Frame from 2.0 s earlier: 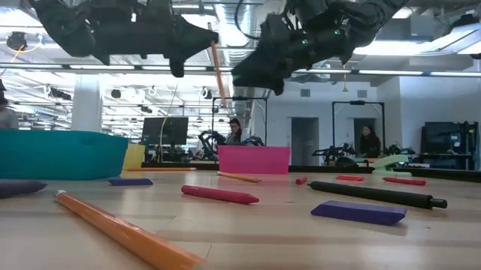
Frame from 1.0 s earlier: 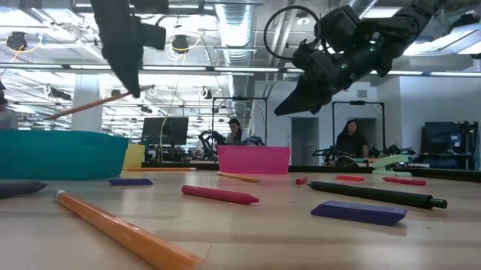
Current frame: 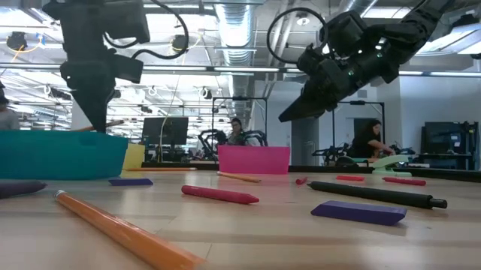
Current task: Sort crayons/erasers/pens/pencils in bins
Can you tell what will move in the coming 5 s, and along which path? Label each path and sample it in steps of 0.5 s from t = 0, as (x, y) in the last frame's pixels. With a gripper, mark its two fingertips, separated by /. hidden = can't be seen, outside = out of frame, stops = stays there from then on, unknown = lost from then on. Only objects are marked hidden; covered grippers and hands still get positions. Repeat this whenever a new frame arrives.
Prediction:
orange pencil: (70, 133) (71, 140) (77, 145) (77, 149) hidden hidden hidden hidden hidden hidden hidden
robot's left gripper: (102, 134)/(102, 133) (107, 141)/(107, 141) (111, 140)/(111, 140) (109, 137)/(109, 136) (151, 98)/(151, 97) (188, 56)/(188, 56) (197, 39)/(197, 39) (193, 72)/(193, 72) (188, 79)/(188, 79) (189, 83)/(189, 83) (190, 85)/(190, 85)
robot's right gripper: (280, 117)/(280, 117) (279, 116)/(279, 116) (279, 116)/(279, 116) (279, 116)/(279, 116) (277, 113)/(277, 113) (283, 120)/(283, 120) (318, 138)/(319, 138) (316, 143)/(320, 144) (319, 145)/(326, 147) (345, 157)/(355, 158) (350, 186)/(360, 183)

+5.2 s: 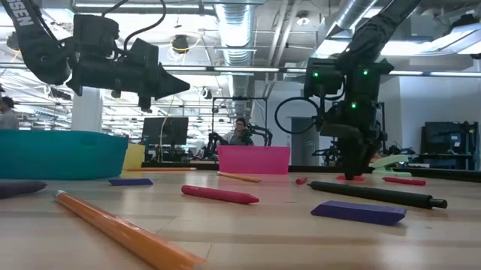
red eraser: (350, 178) (314, 147) (277, 116) (260, 101) (259, 100) (260, 103) (256, 102) (245, 108) (198, 99) (88, 70) hidden
robot's left gripper: (190, 87)/(190, 87) (191, 90)/(191, 90) (189, 102)/(190, 94) (202, 99)/(206, 84) (236, 101)/(242, 85) (255, 103)/(261, 87) (256, 100)/(258, 94) (245, 115)/(246, 113) (196, 97)/(196, 97) (86, 64)/(86, 63) outside
robot's right gripper: (351, 185)/(358, 184) (344, 175)/(347, 174) (275, 123)/(277, 124) (260, 101)/(261, 101) (258, 102)/(259, 101) (259, 102)/(259, 101) (257, 99)/(257, 98) (258, 101)/(260, 96) (281, 127)/(281, 126) (285, 134)/(285, 134) (283, 132)/(283, 132)

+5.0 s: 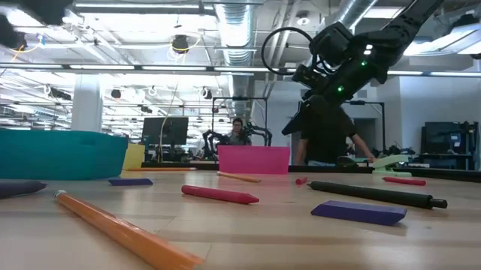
robot's left gripper: outside outside outside outside outside outside outside (7, 41)/(7, 40) (113, 107)/(113, 107) (116, 130)/(116, 130) (111, 133)/(111, 133)

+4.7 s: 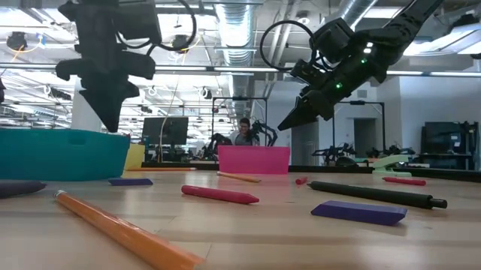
robot's left gripper: (114, 132)/(114, 132) (112, 137)/(112, 137) (125, 133)/(125, 133) (99, 133)/(99, 133) (90, 138)/(90, 138) (85, 149)/(85, 149) (74, 140)/(74, 140) (90, 143)/(90, 143) (72, 140)/(72, 140) (140, 107)/(140, 107) (200, 67)/(200, 67)
robot's right gripper: (279, 127)/(279, 127) (279, 127)/(279, 127) (279, 128)/(279, 128) (279, 128)/(279, 128) (278, 127)/(278, 127) (278, 126)/(278, 126) (277, 126)/(277, 126) (277, 126)/(277, 126) (277, 126)/(277, 126) (282, 129)/(282, 129) (320, 138)/(320, 138)

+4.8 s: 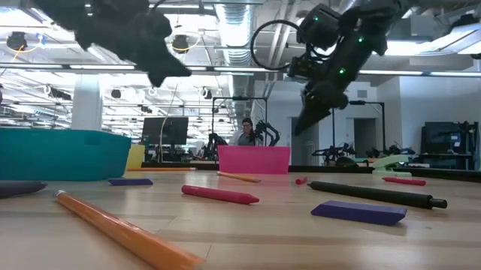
red crayon: (404, 181) (404, 181) (404, 181) (404, 181) (404, 181) (404, 181) (404, 181) (408, 181) (406, 179) (389, 171) (363, 153)
robot's left gripper: (191, 73)/(191, 73) (207, 68)/(207, 68) (212, 84)/(212, 84) (213, 79)/(213, 79) (213, 79)/(213, 79) (213, 80)/(213, 80) stops
robot's right gripper: (295, 133)/(295, 133) (370, 144)/(370, 144) (401, 144)/(403, 144) (398, 166)/(413, 166) (397, 167)/(411, 167) (398, 176)/(412, 176) (400, 182)/(412, 181) (404, 187)/(410, 186) (404, 186)/(408, 185) (380, 170)/(384, 170) (357, 154)/(360, 155)

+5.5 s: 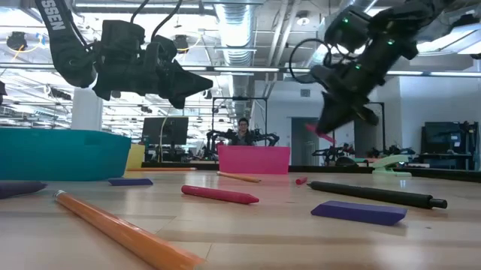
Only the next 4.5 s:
red crayon: (320, 133) (270, 107) hidden hidden hidden hidden hidden hidden hidden hidden
robot's left gripper: (212, 84)/(212, 84) (212, 84)/(212, 84) (213, 86)/(213, 86) (213, 89)/(213, 89) (213, 89)/(213, 89) (213, 89)/(213, 89) (211, 95)/(211, 95) (213, 98)/(213, 98) (197, 116)/(197, 116) (188, 151)/(188, 151)
robot's right gripper: (314, 131)/(316, 132) (266, 107)/(267, 107) (256, 148)/(257, 148) (255, 158)/(256, 157) (254, 158)/(255, 158) (254, 160)/(256, 159) (253, 112)/(255, 112) (273, 112)/(273, 112) (282, 101)/(282, 101) (282, 102)/(282, 102)

